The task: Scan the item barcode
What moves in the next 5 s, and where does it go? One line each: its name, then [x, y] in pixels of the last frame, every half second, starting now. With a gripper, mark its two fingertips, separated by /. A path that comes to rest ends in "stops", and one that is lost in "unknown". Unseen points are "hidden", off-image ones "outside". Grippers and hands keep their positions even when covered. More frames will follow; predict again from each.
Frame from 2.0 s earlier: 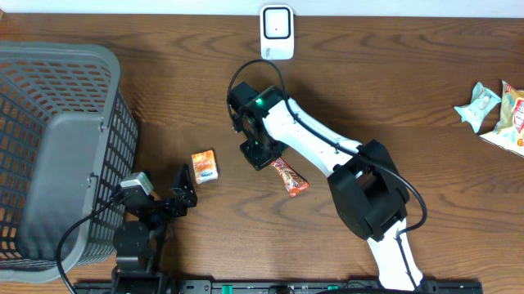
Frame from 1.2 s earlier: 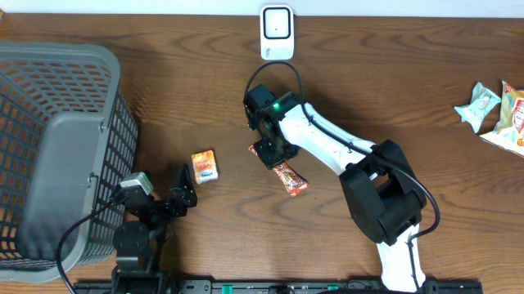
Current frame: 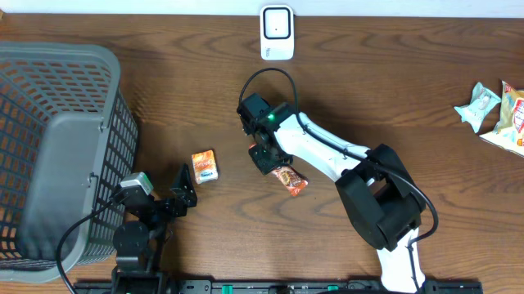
red candy bar: [278, 170] [296, 165] [298, 164] [304, 163] [304, 163] [315, 161] [320, 162] [329, 158] [295, 169] [251, 183] [249, 188]
robot's right gripper: [272, 162]/[272, 162] [289, 146]/[289, 146] [301, 172]/[301, 172] [286, 156]/[305, 149] [288, 157]/[307, 148] [307, 162]/[327, 152] [312, 169]/[329, 162] [324, 159]/[325, 158] [285, 189]/[285, 189] [251, 187]/[251, 187] [248, 195]/[248, 195]

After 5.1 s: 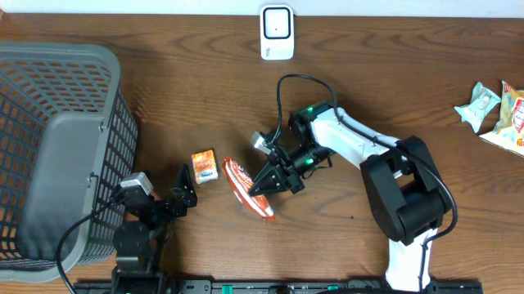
red candy bar: [248, 189] [260, 128] [280, 72] [280, 42] [301, 47] [420, 62] [458, 85] stops
robot's right gripper: [249, 192]/[249, 192] [259, 132]/[259, 132] [279, 69]/[279, 69] [279, 40]/[279, 40] [303, 45]/[303, 45] [430, 56]/[430, 56] [466, 73]/[508, 81] [376, 46]/[406, 66] [239, 122]/[264, 129] [201, 162]/[220, 163] [203, 167]/[217, 166]

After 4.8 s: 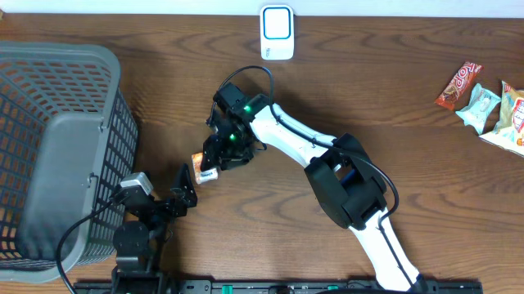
small orange and white packet: [205, 167] [207, 167] [223, 167] [272, 149] [272, 149] [258, 149] [251, 148] [249, 146] [247, 145] [247, 145] [251, 155]
robot's right gripper: [203, 168]/[220, 168] [209, 170]/[215, 170] [232, 171]/[232, 171] [274, 144]/[283, 141] [278, 146]/[290, 143] [273, 154]/[278, 154] [231, 155]/[246, 154] [248, 143]/[265, 144] [245, 136]/[263, 132] [247, 144]/[261, 141] [253, 148]/[253, 148]

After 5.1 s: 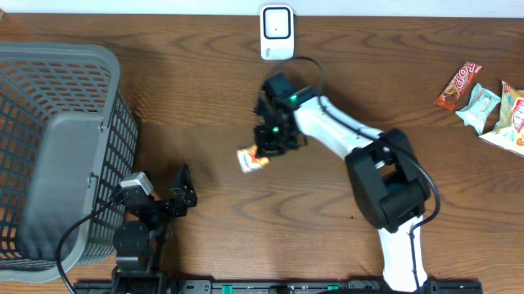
small orange and white packet: [253, 158] [295, 163] [294, 155] [289, 86] [288, 31] [283, 20] [276, 27] [275, 18] hidden hidden hidden
robot's right gripper: [259, 155]/[259, 155] [301, 165]/[301, 165] [299, 154]/[299, 154] [286, 79]/[286, 79] [295, 15]/[295, 15] [292, 28]/[292, 28] [279, 23]/[279, 23] [279, 16]/[279, 16] outside [454, 73]/[456, 73] [468, 49]/[516, 58]

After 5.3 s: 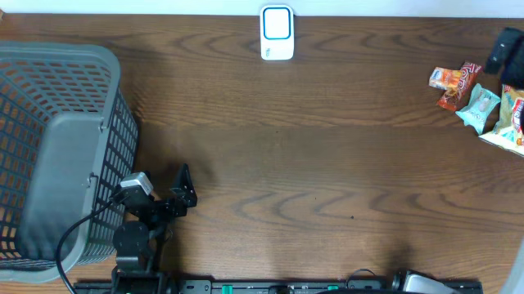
robot's left gripper: [149, 172]/[184, 166] [149, 172]/[184, 166] [149, 172]/[184, 166] [149, 172]/[184, 166] [149, 172]/[184, 166] [149, 172]/[184, 166] [149, 172]/[184, 166] [149, 172]/[184, 166] [149, 172]/[184, 166] [142, 171]/[180, 165] [138, 166]/[183, 168]
robot's right gripper: [502, 32]/outside outside outside outside [472, 265]/outside [414, 162]/[476, 160] [415, 153]/[463, 161] [404, 162]/[447, 172] stops

